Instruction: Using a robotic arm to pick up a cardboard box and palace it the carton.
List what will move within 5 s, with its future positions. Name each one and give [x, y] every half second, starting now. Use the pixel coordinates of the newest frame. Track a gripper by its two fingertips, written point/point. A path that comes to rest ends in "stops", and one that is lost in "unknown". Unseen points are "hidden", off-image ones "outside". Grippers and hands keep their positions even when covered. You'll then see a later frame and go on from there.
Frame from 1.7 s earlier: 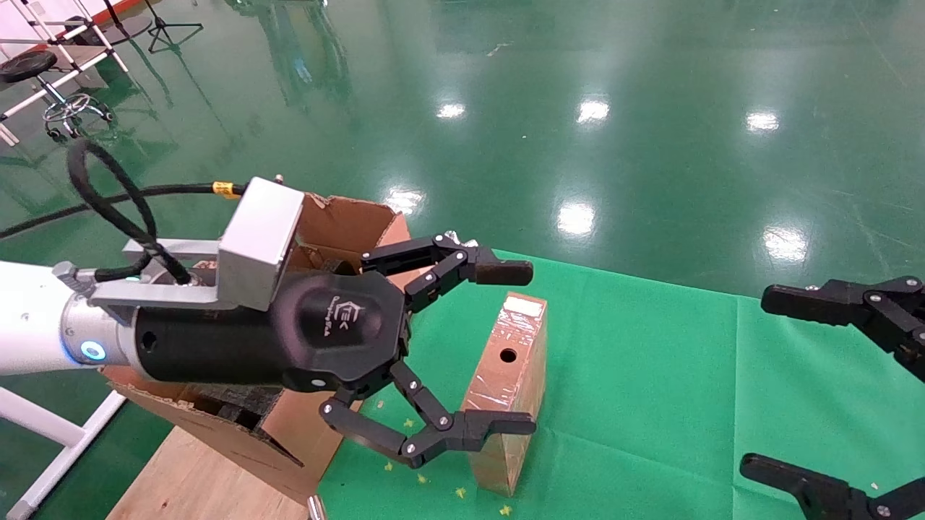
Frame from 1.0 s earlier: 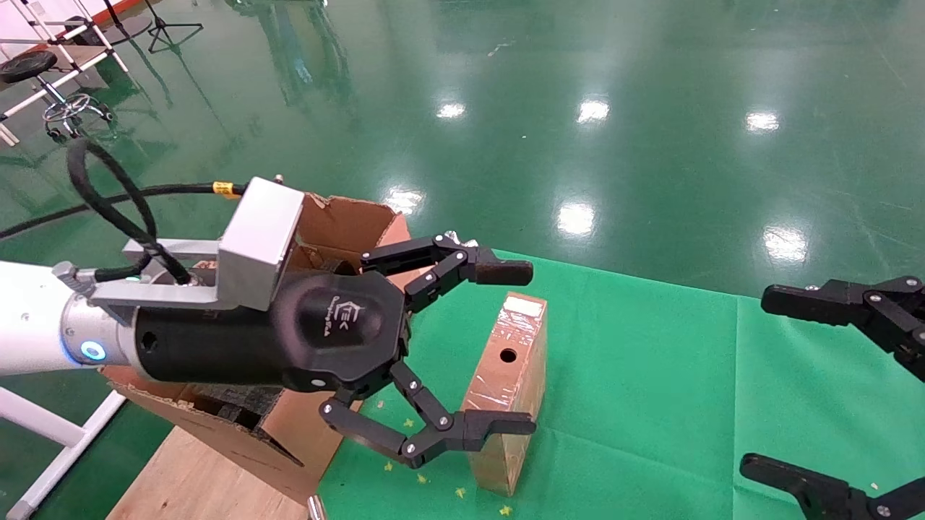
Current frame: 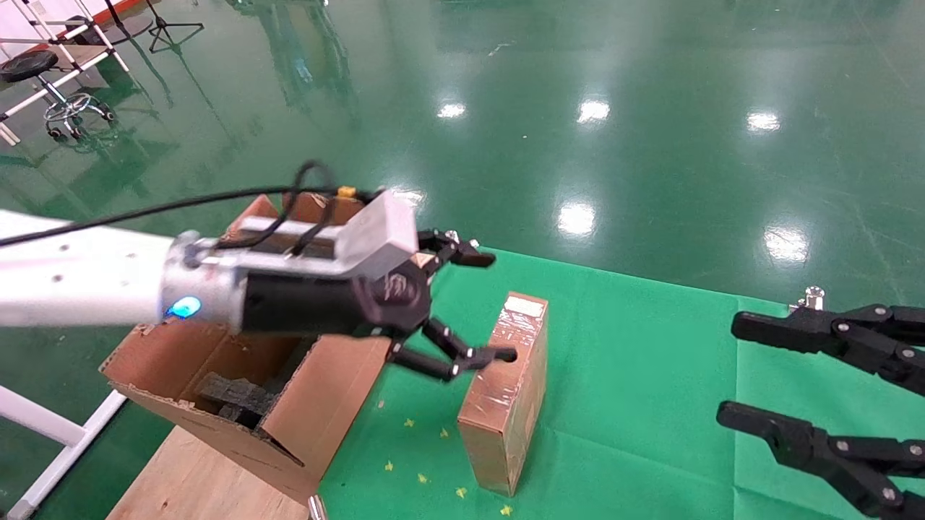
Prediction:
small taped cardboard box: [506, 391] [506, 391] [506, 391] [506, 391] [506, 391] [506, 391] [506, 390] [506, 388] [465, 325] [364, 169] [195, 244]
robot's left gripper: [508, 352]/[498, 273] [520, 299]/[495, 242] [542, 334]/[497, 292] [546, 384]/[500, 339] [537, 401]/[493, 353] [535, 399]/[494, 349] [536, 397]/[496, 350] [533, 390]/[504, 355] [513, 306]/[501, 289] [345, 151]/[337, 140] [215, 208]/[207, 200]
robot's right gripper: [858, 480]/[872, 375] [847, 439]/[853, 402] [847, 424]/[849, 415] [847, 424]/[848, 415] [847, 424]/[848, 415] [848, 424]/[849, 415] [848, 432]/[851, 407] [853, 466]/[865, 383] [875, 511]/[892, 360] outside/[904, 354] outside/[905, 353]

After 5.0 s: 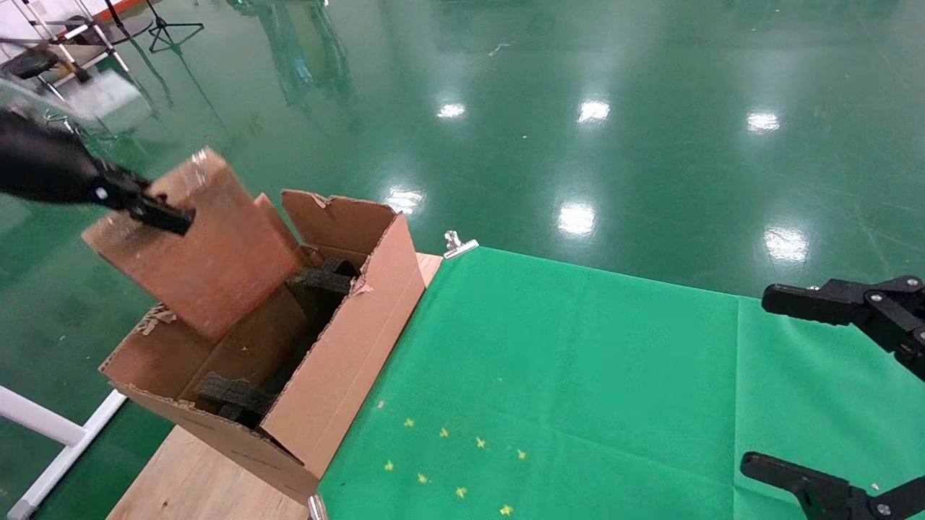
small taped cardboard box: [195, 244] [215, 275] [232, 304] [239, 323] [243, 329] [250, 337] [276, 372] [286, 386] stops
robot's left gripper: [215, 208]/[207, 200] [218, 250]/[209, 245] [227, 274]/[218, 270] [235, 302]/[227, 298] [236, 306]/[228, 302] [238, 302]/[226, 296] [261, 285]/[236, 272] [304, 190]/[267, 168] [322, 189]/[283, 162] [393, 222]/[361, 190] [457, 262]/[433, 216]

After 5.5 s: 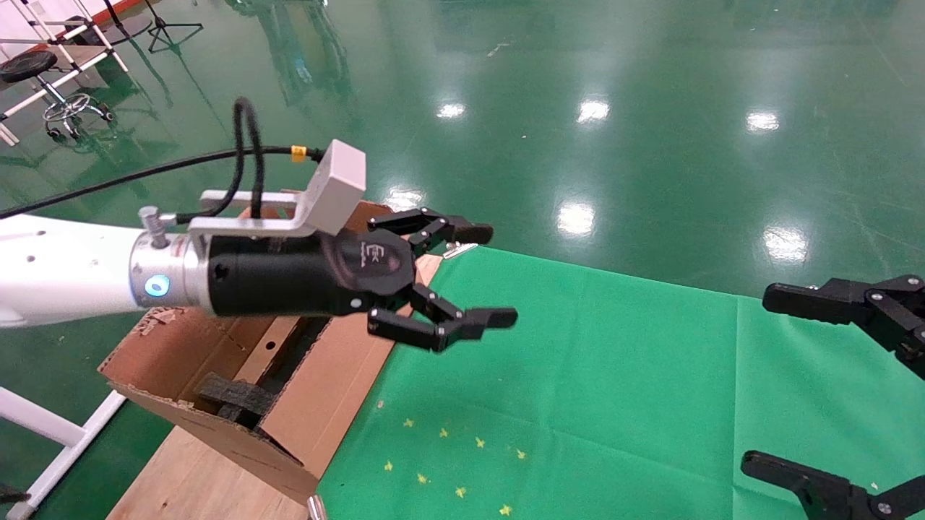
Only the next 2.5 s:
robot's left gripper: [500, 321]/[487, 248] [509, 425]/[514, 300] [505, 450]/[515, 312] [507, 439]/[515, 306] stops

